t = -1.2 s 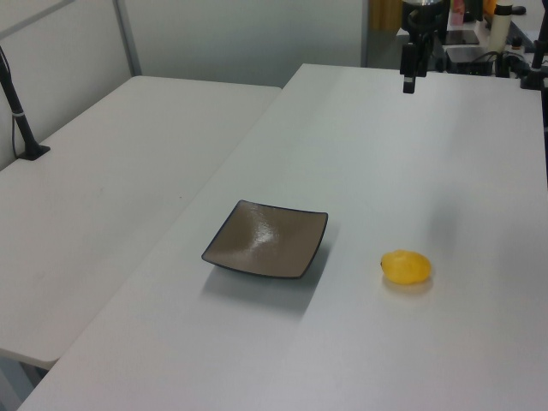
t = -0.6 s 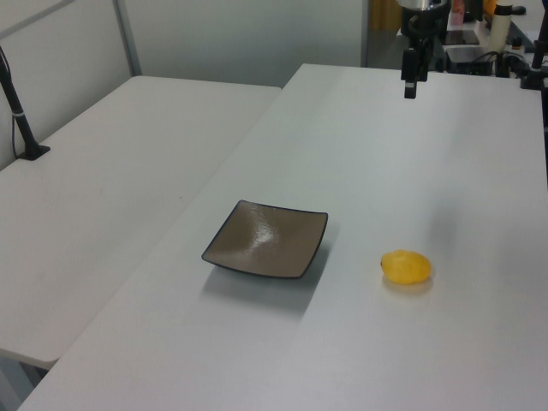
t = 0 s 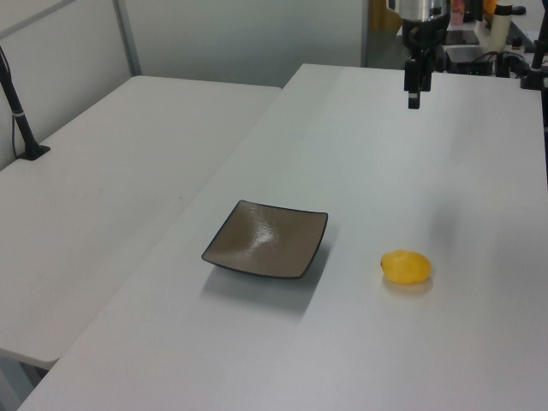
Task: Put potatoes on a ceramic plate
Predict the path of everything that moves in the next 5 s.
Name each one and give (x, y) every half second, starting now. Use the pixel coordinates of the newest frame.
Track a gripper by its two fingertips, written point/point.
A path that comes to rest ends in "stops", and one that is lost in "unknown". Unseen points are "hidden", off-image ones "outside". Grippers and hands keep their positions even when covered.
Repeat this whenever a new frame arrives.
yellow potato: (406, 267) (406, 267) (406, 267) (405, 266) (406, 265) (408, 263) (407, 263) (403, 262) (378, 240) (333, 207) (290, 211)
gripper: (426, 94)/(415, 110) (410, 137)/(402, 152) (408, 199)/(402, 219) (412, 242)/(411, 267) (413, 250)/(413, 276) (412, 249)/(412, 276) (409, 255)/(409, 281) (407, 260)/(407, 280) (376, 235)/(370, 253) (338, 203)/(321, 214) (310, 207)/(287, 210)

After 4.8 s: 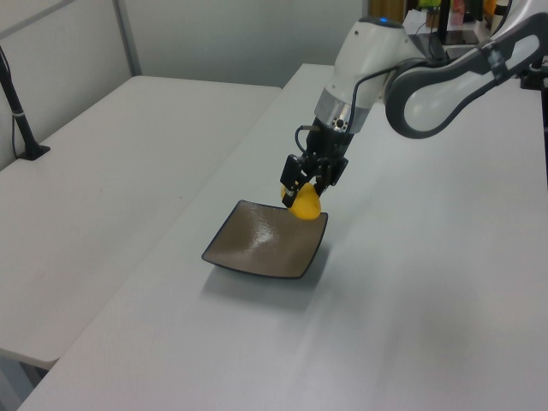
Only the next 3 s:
yellow potato: (301, 200) (264, 233) (274, 230) (266, 237) (271, 235) stops
gripper: (312, 202)/(289, 204) (314, 207)/(283, 211) (322, 205)/(295, 216) (389, 178)/(387, 205) (421, 99)/(416, 118) (419, 77)/(409, 91) (411, 85)/(400, 99)

